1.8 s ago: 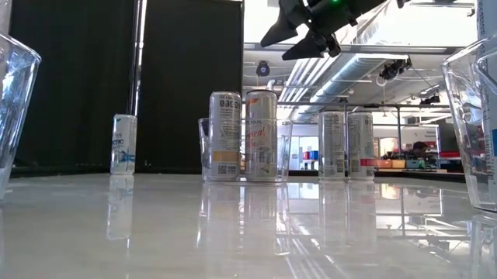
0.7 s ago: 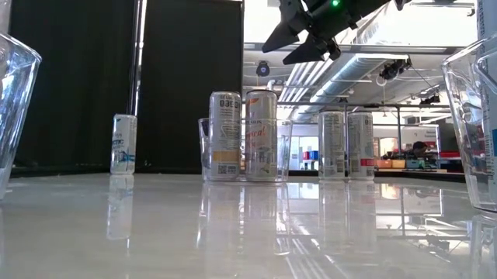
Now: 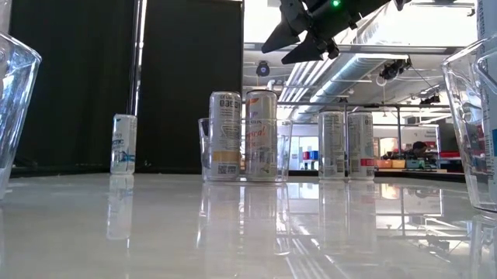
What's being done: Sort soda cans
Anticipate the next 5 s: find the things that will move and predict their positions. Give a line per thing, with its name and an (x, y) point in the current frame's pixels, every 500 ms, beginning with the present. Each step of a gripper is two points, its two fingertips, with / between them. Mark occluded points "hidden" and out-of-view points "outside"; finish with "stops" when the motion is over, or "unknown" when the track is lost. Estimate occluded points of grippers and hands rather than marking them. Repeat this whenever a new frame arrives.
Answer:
white can with blue palm design: (123, 144) (123, 144) (123, 144) (123, 144) (123, 144) (123, 144) (123, 144) (123, 144) (123, 144) (121, 129) (127, 96)
robot's left gripper: outside outside outside outside outside (137, 39)/(149, 37) (117, 89)/(129, 94) (116, 103)/(131, 104) (113, 120)/(130, 122) (108, 114)/(120, 115) (115, 69)/(125, 64)
robot's right gripper: (262, 50)/(280, 61) (261, 50)/(280, 62) (261, 50)/(279, 62) (261, 50)/(278, 62) (264, 57)/(280, 66) (260, 55)/(273, 60) (258, 52)/(270, 60) (255, 40)/(267, 51) (255, 38)/(267, 50) (254, 34)/(265, 46) outside

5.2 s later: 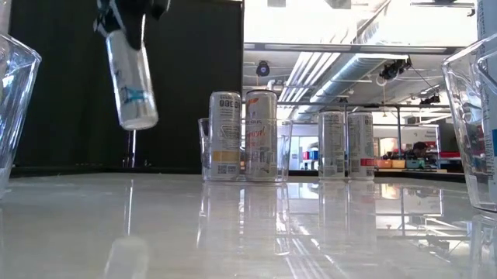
white can with blue palm design: (131, 79) (137, 91) (195, 106) (223, 115) (228, 118) (224, 118) (222, 118) (222, 118) (221, 115) hidden hidden
robot's left gripper: (124, 52)/(134, 41) (139, 53)/(144, 32) (199, 61)/(210, 42) (218, 74)/(236, 57) (234, 66)/(251, 44) (187, 3)/outside outside (129, 18)/outside (129, 18)/outside (128, 19)/outside (139, 28)/(163, 6)
robot's right gripper: outside outside outside outside outside outside/(256, 14) (201, 34)/(218, 62) (205, 45)/(218, 71) (203, 52)/(213, 70) outside outside

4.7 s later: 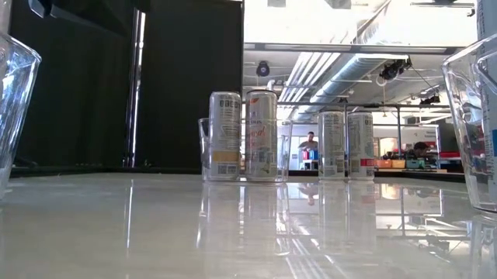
robot's left gripper: (131, 22)/outside (141, 34)/(166, 14) (141, 38)/(166, 20) (144, 37)/(168, 19) (144, 38)/(168, 19) (144, 38)/(168, 19) (145, 37)/(169, 17) stops

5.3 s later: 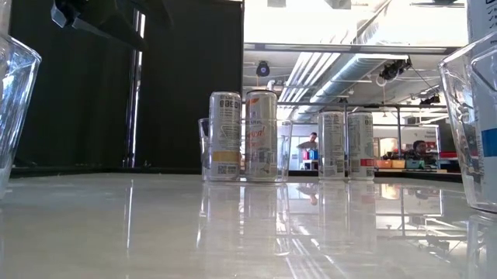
robot's left gripper: (147, 36)/(172, 14) (147, 36)/(172, 14) (147, 36)/(172, 14) (147, 36)/(172, 14) (162, 67)/(182, 57) (223, 31)/(234, 11) (214, 61)/(222, 55) (206, 65)/(213, 58) (188, 50)/(194, 40) stops
robot's right gripper: outside outside outside outside (342, 10)/(333, 31) (322, 49)/(322, 55) (313, 87)/(318, 90) (316, 94)/(319, 98) (321, 100)/(324, 104) (321, 92)/(325, 92) (324, 105)/(327, 106)

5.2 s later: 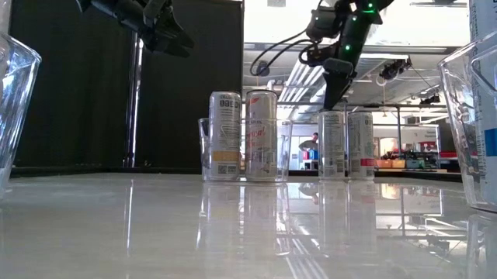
white can with black text: (332, 146) (332, 146) (331, 145) (327, 134) (291, 91) (257, 89) (241, 117) hidden hidden hidden hidden
robot's left gripper: (187, 49)/(192, 39) (187, 49)/(192, 39) (188, 48)/(192, 38) (188, 48)/(192, 38) (184, 70)/(189, 60) (182, 86)/(189, 76) (183, 85)/(189, 76) (182, 87)/(188, 79) stops
robot's right gripper: (325, 110)/(327, 110) (325, 111)/(329, 111) (326, 125)/(329, 125) (327, 132)/(327, 132) (289, 59)/(294, 61) (239, 73)/(244, 80) (235, 103)/(240, 109) (229, 114)/(233, 120) (226, 111)/(228, 119) (241, 78)/(244, 88) (305, 87)/(313, 90)

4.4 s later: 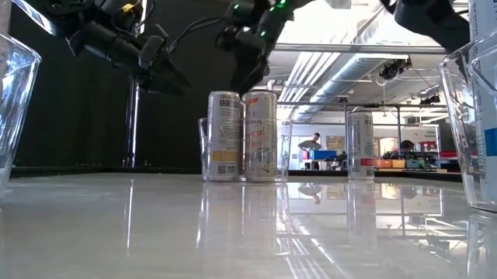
white can with red band: (361, 146) (361, 146) (361, 146) (361, 146) (360, 146) (358, 146) (347, 124) (315, 63) (276, 32) (241, 64) (207, 96)
robot's left gripper: (182, 87)/(188, 79) (181, 90)/(186, 81) (181, 90)/(186, 82) (181, 89)/(187, 81) (183, 86)/(188, 77) (183, 86)/(188, 78) (182, 86)/(188, 78) (182, 85)/(189, 77) (184, 47)/(187, 27) (174, 8)/outside (184, 1)/outside
robot's right gripper: (232, 88)/(235, 97) (290, 85)/(297, 91) (340, 88)/(355, 87) (343, 105)/(360, 106) (347, 116)/(365, 116) (346, 118)/(358, 119) (342, 101)/(353, 102) (319, 16)/(325, 27) outside (220, 0)/(217, 32) (217, 17)/(214, 47)

